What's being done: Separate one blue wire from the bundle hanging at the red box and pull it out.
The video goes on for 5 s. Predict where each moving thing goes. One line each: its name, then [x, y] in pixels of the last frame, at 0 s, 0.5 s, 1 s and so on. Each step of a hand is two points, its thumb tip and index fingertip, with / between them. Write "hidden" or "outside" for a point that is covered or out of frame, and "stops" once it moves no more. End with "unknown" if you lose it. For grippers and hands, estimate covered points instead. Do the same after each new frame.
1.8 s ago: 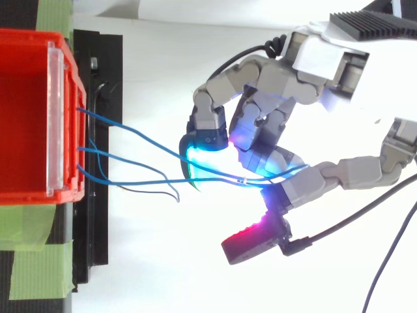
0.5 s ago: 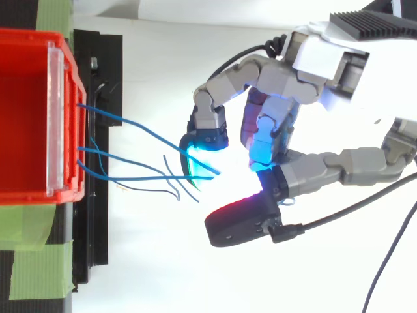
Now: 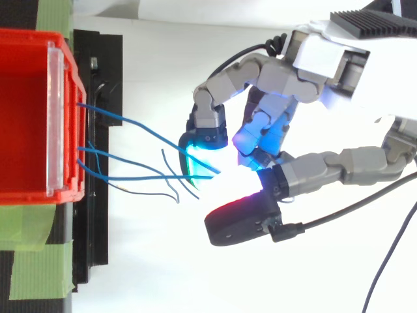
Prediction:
blue wire: [203, 164] [203, 164] [204, 165] [205, 167] [205, 169] [209, 171] [213, 173] [214, 174] [214, 175] [211, 173] [210, 173]
robot hand: [205, 217]/[201, 188] [205, 217]/[197, 188] [205, 217]/[198, 188] [205, 219]/[198, 189] [205, 219]/[199, 189] [205, 219]/[199, 189] [205, 219]/[199, 189] [206, 220]/[199, 190] [207, 223]/[199, 190] [212, 231]/[200, 190] [218, 239]/[201, 190]

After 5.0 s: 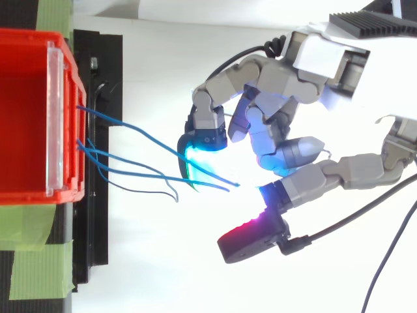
blue wire: [182, 180] [182, 181] [181, 183] [181, 183] [181, 184] [181, 184] [180, 183] [179, 182] [177, 183] [173, 186] [158, 179]
robot hand: [218, 239]/[201, 190] [215, 236]/[197, 189] [213, 233]/[193, 188] [212, 231]/[192, 187] [211, 230]/[192, 187] [210, 228]/[193, 188] [209, 224]/[195, 188] [207, 221]/[197, 189] [208, 221]/[198, 189] [212, 229]/[198, 189] [215, 233]/[196, 189]

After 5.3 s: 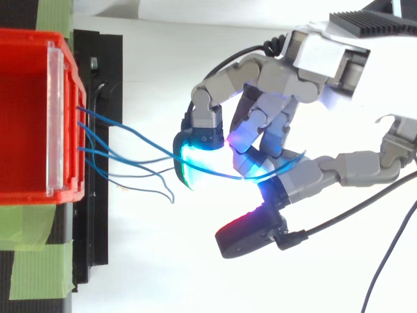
blue wire: [205, 171] [205, 170] [203, 168] [204, 167] [204, 168] [202, 162] [203, 126] [211, 121] [225, 109] [233, 99] [230, 94]
robot hand: [216, 233]/[195, 189] [210, 228]/[195, 189] [205, 215]/[197, 189] [203, 212]/[200, 189] [202, 212]/[200, 190] [203, 205]/[202, 184] [208, 166]/[207, 154] [228, 157]/[229, 153] [257, 148]/[257, 149] [278, 143]/[273, 144] [276, 142]/[269, 143]

